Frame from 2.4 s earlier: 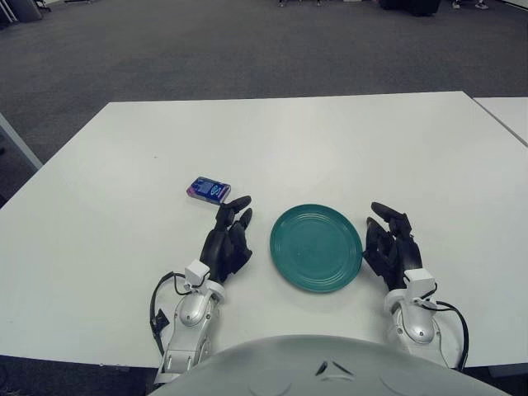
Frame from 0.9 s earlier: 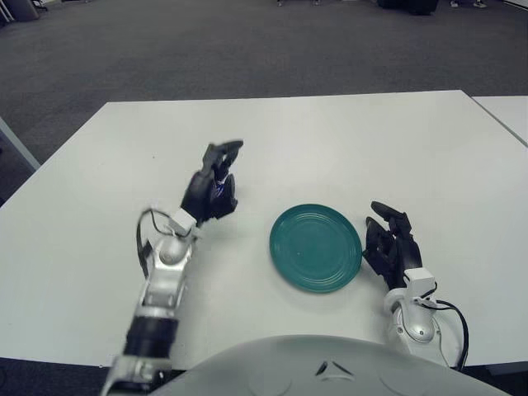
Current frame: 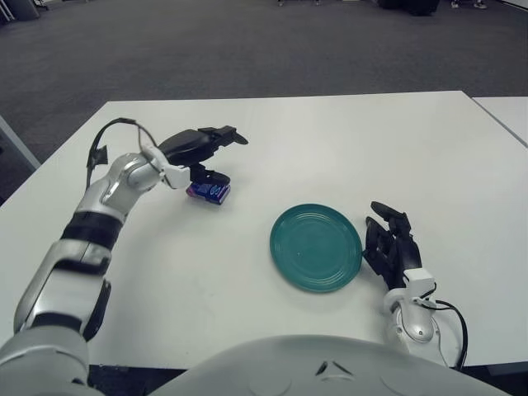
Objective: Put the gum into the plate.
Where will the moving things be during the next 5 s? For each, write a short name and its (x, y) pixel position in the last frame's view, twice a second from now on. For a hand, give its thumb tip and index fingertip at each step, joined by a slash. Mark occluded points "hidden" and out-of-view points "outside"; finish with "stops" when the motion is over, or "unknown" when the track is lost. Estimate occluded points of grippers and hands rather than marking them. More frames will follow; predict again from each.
blue gum pack: (209, 191) (209, 191) (209, 191) (209, 191) (210, 190) (211, 190) (215, 178) (219, 164) (231, 162) (259, 187) (280, 208)
left robot hand: (229, 181)/(247, 143) (213, 195)/(235, 160) (204, 204)/(226, 170) (201, 209)/(220, 175) (201, 206)/(218, 178) (202, 201)/(216, 180) (205, 188)/(223, 168) (209, 172)/(231, 154) (219, 169)/(245, 152) (247, 194)/(275, 177) (266, 212)/(297, 199)

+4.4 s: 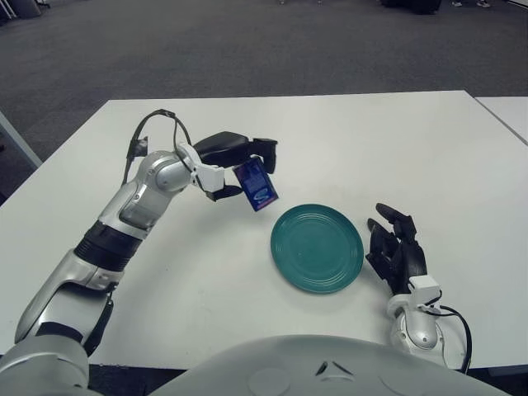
blue gum pack: (255, 183) (276, 205) (296, 220) (314, 233) (324, 238) (334, 241) (327, 247) (323, 249) stops
left robot hand: (243, 190)/(271, 172) (262, 210)/(293, 196) (281, 222)/(315, 213) (298, 234)/(334, 229) (310, 243)/(346, 227) (318, 254)/(361, 216) (317, 263)/(368, 206) (314, 261)/(364, 198) (311, 230)/(333, 161) (278, 190)/(286, 151) (252, 183)/(267, 166)

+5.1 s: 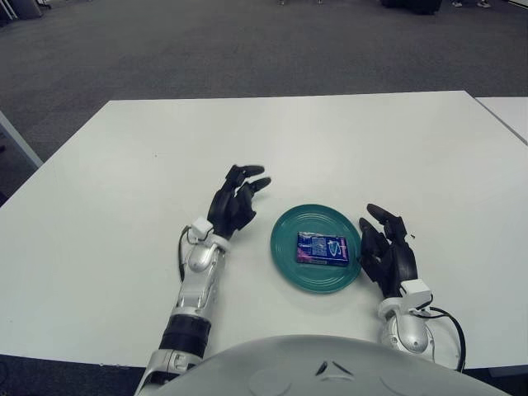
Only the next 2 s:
left robot hand: (248, 183)/(264, 169) (233, 214)/(251, 199) (230, 223)/(248, 211) (229, 229)/(246, 218) (229, 228)/(245, 218)

